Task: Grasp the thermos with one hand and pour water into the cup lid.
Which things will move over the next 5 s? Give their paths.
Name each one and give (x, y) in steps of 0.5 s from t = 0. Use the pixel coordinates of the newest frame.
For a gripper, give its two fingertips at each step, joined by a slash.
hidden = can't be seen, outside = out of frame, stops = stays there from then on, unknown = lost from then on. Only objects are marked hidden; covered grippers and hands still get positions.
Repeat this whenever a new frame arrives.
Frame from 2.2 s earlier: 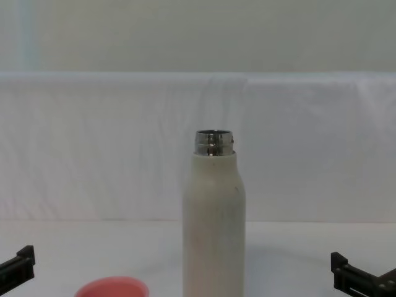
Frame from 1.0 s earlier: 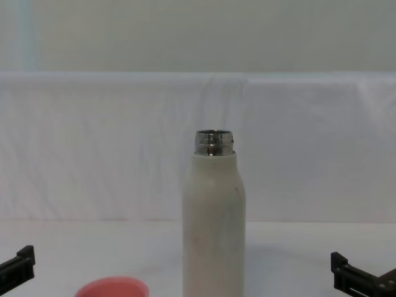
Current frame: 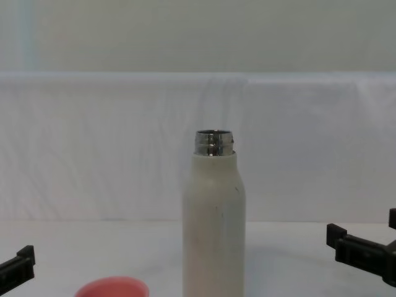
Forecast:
robot's right gripper: (328, 225)/(388, 213) (286, 235)/(335, 221) (248, 251)/(296, 234) (224, 248)/(271, 231) (211, 236)/(258, 222) (198, 234)/(245, 220) (191, 233)/(239, 218) (183, 230)/(231, 217) (176, 226)/(224, 214) stops

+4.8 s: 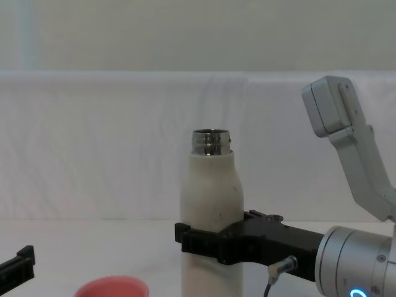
white thermos with steel neck: (212, 227) (212, 227) (236, 215) (249, 219) (237, 222) (223, 229) (216, 233) stops
robot's right gripper: (175, 226)/(221, 214) (176, 226)/(221, 214) (199, 212)/(245, 193) (212, 220)/(254, 184) (202, 238)/(234, 188) (193, 249)/(217, 194) (192, 259)/(210, 201) (190, 262)/(205, 202) (191, 265)/(203, 204) (193, 266)/(201, 204) (196, 267)/(202, 205)

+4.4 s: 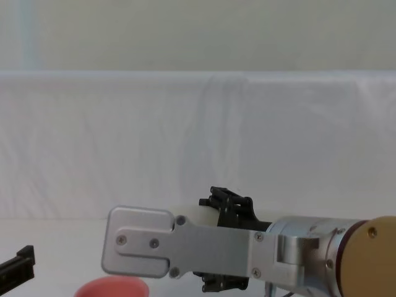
white thermos with steel neck: (214, 236) (214, 236) (215, 235) (215, 235) (214, 234) (215, 234) (216, 235) (217, 236) (216, 235) (218, 232) (228, 218)
robot's right gripper: (193, 265)/(202, 204) (196, 267)/(202, 205) (198, 267)/(202, 204) (199, 266)/(201, 203) (198, 265)/(200, 202) (199, 264)/(201, 201) (200, 265)/(202, 202) (202, 266)/(203, 202) (201, 265)/(202, 202) (202, 264)/(203, 200) (201, 244)/(212, 180)

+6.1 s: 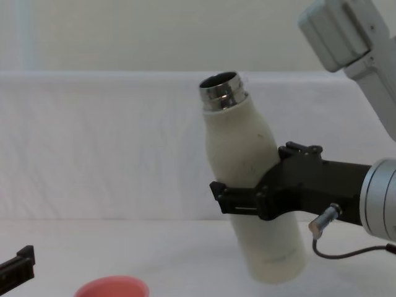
white thermos with steel neck: (253, 183) (234, 196) (221, 206) (211, 216) (210, 223) (210, 226) stops
robot's right gripper: (213, 183)/(259, 153) (195, 191)/(242, 175) (182, 197)/(229, 187) (176, 208)/(223, 199) (175, 218)/(221, 209) (175, 221)/(221, 212) (175, 222)/(223, 213) (174, 222)/(222, 212) (179, 221)/(228, 209) (184, 220)/(234, 207) (207, 224)/(259, 210)

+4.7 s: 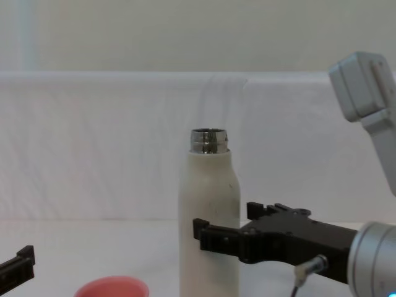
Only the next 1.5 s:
robot's right gripper: (193, 221)/(244, 207) (215, 233)/(268, 217) (227, 266)/(283, 246) (236, 276)/(292, 257)

